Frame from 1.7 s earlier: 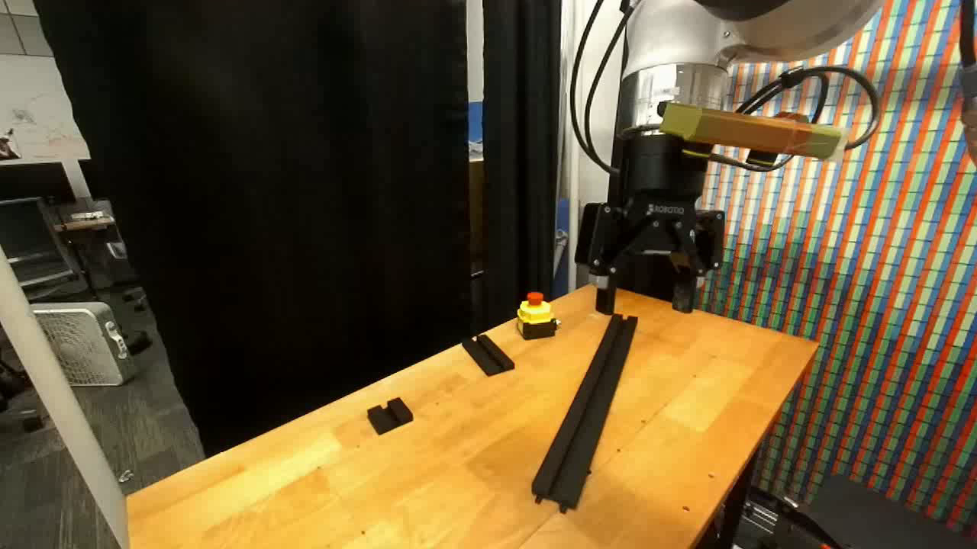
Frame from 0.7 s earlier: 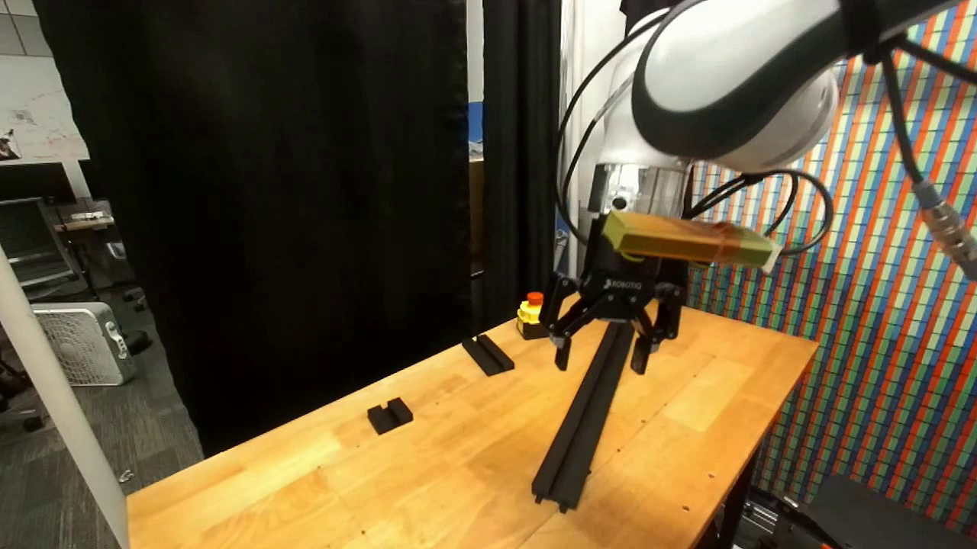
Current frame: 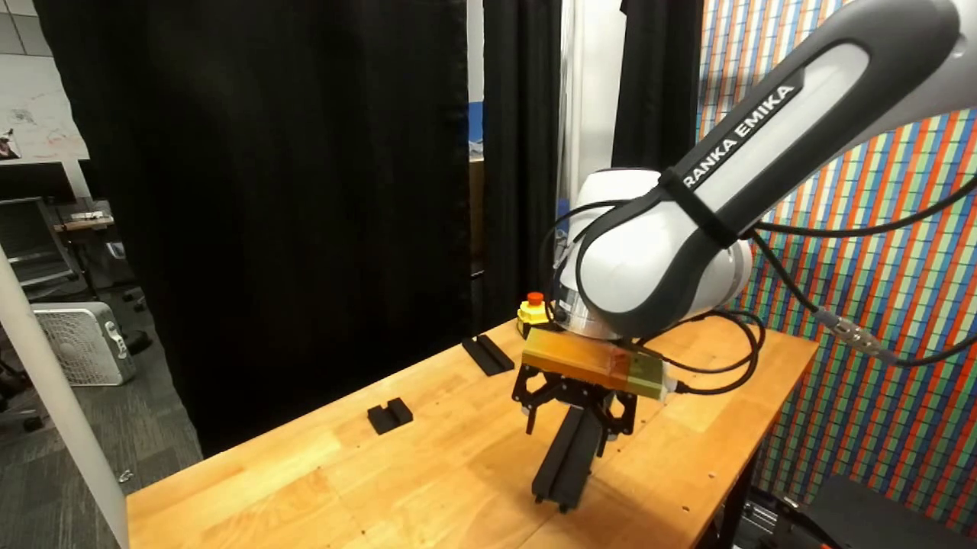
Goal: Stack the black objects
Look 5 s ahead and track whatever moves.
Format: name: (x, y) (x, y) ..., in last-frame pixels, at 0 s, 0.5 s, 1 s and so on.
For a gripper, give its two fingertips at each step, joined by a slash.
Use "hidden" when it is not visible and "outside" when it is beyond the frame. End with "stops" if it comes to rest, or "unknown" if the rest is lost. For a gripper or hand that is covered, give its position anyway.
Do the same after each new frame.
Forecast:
long black grooved rail piece: (569, 462) (569, 462) (569, 462) (569, 462) (569, 462) (565, 464) (556, 471) (535, 485) (515, 498) (500, 506) (499, 506)
gripper: (597, 449)/(533, 430) (593, 470)/(534, 445) (588, 480)/(531, 456) (586, 487)/(529, 468) (589, 480)/(539, 466) (584, 479)/(542, 467) (575, 483)/(532, 472) (549, 486)/(504, 477) (528, 519)/(482, 506) (514, 534)/(471, 513) (529, 529)/(470, 503)

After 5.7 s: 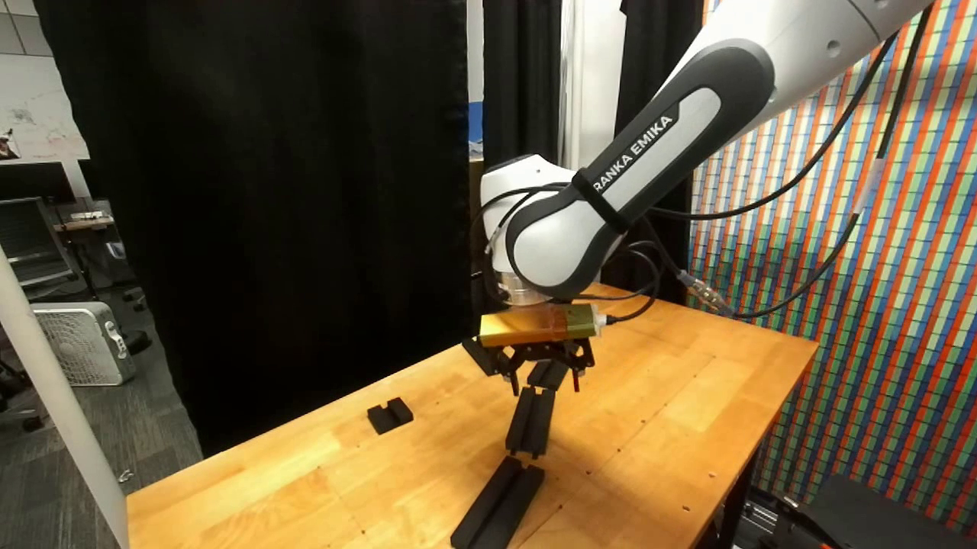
long black grooved rail piece: (531, 421) (531, 421) (531, 421) (531, 421) (531, 421) (534, 422) (533, 424) (523, 427) (519, 419) (505, 454) (494, 489)
gripper: (575, 388)/(520, 393) (572, 371)/(520, 376) (563, 392)/(513, 392) (557, 413)/(507, 407) (556, 422)/(507, 414) (562, 424)/(514, 416) (555, 426)/(519, 420) (545, 428)/(509, 421) (544, 415)/(508, 407) (528, 453)/(488, 444) (522, 489)/(480, 476)

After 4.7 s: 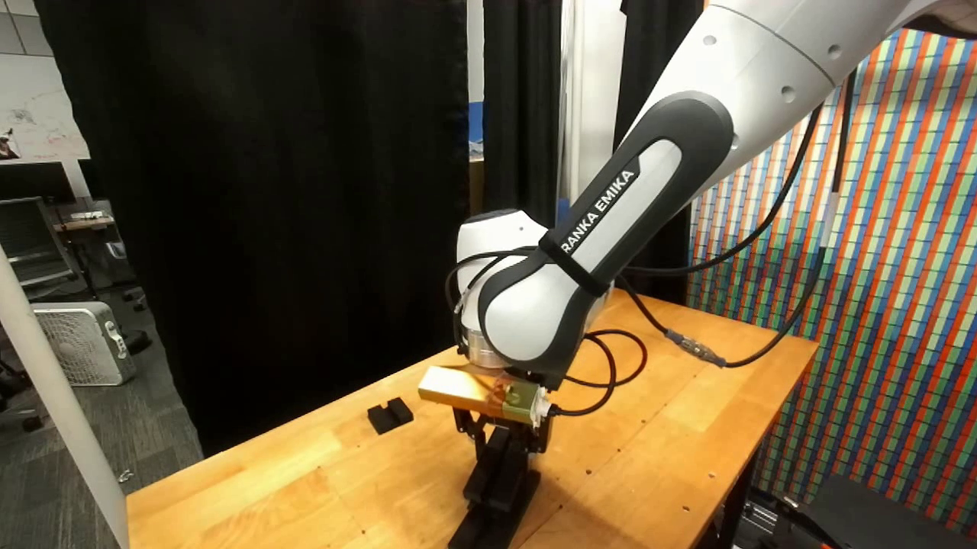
long black grooved rail piece: (499, 468) (491, 498) (484, 511) (483, 509) (485, 508) (490, 509) (495, 509) stops
gripper: (526, 467)/(484, 456) (519, 501)/(476, 486) (513, 524)/(469, 505) (510, 519)/(467, 499) (511, 520)/(467, 500) (519, 520)/(475, 503) (521, 519)/(477, 503) (521, 519)/(478, 501) (530, 518)/(475, 496) (549, 490)/(491, 470) (581, 372)/(526, 366)

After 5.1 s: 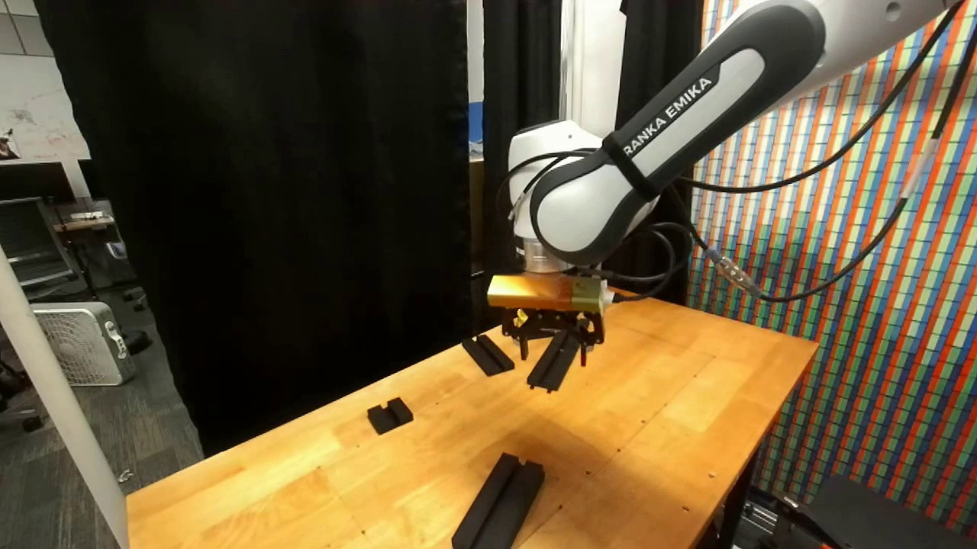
long black grooved rail piece: (551, 366) (551, 366) (551, 366) (551, 366) (551, 366) (551, 366) (551, 366) (549, 366) (539, 372) (526, 381) (514, 385)
short black grooved rail piece: (571, 331) (571, 331) (571, 331) (571, 331) (571, 331) (571, 331) (571, 331) (569, 331) (563, 339) (556, 350) (551, 357)
gripper: (582, 360)/(528, 356) (601, 321)/(554, 322) (586, 330)/(543, 331) (570, 351)/(529, 346) (572, 361)/(532, 355) (571, 369)/(531, 362) (573, 366)/(535, 359) (570, 367)/(538, 361) (566, 368)/(538, 362) (552, 381)/(521, 375) (542, 381)/(509, 375)

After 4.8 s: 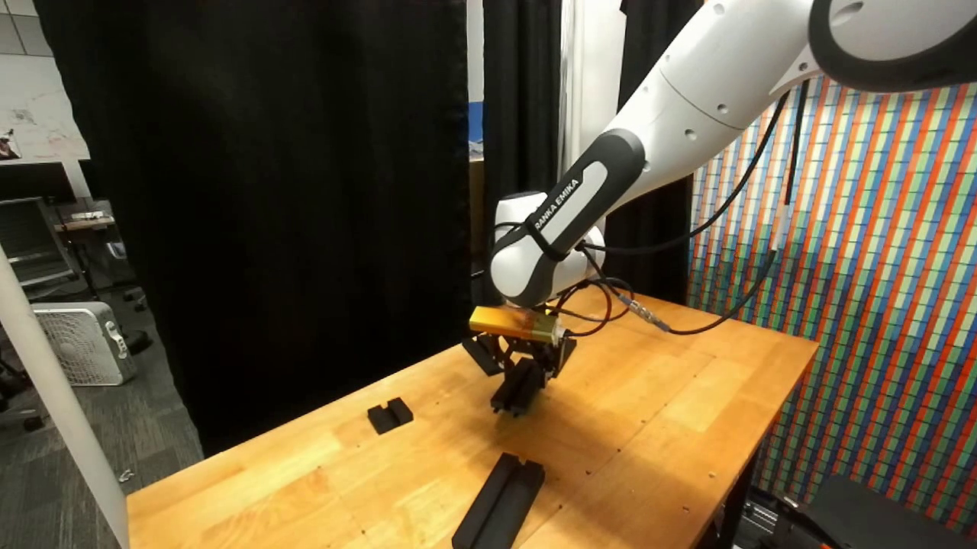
long black grooved rail piece: (518, 386) (510, 386) (504, 418) (497, 452) (494, 474) (493, 487) (492, 497) stops
gripper: (544, 385)/(512, 379) (538, 382)/(503, 376) (534, 414)/(495, 407) (529, 452)/(487, 443) (527, 467)/(485, 456) (526, 480)/(483, 468) (525, 486)/(482, 473) stops

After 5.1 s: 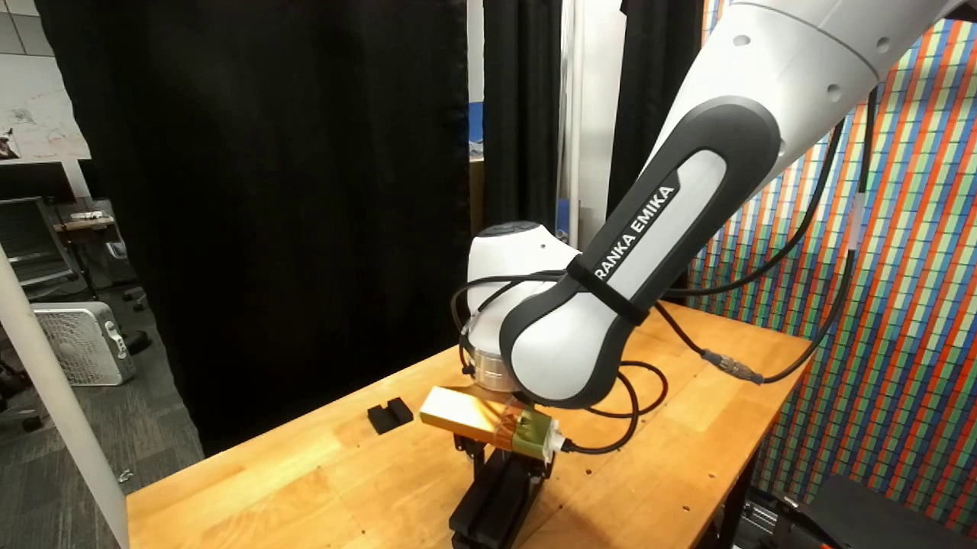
gripper: (526, 490)/(482, 475) (525, 491)/(481, 476) (534, 489)/(475, 469) (550, 446)/(495, 430) (595, 369)/(544, 362) (600, 337)/(554, 335) (586, 342)/(542, 339) (569, 348)/(529, 341) (572, 352)/(534, 344) (574, 358)/(536, 351) (574, 363)/(536, 356)

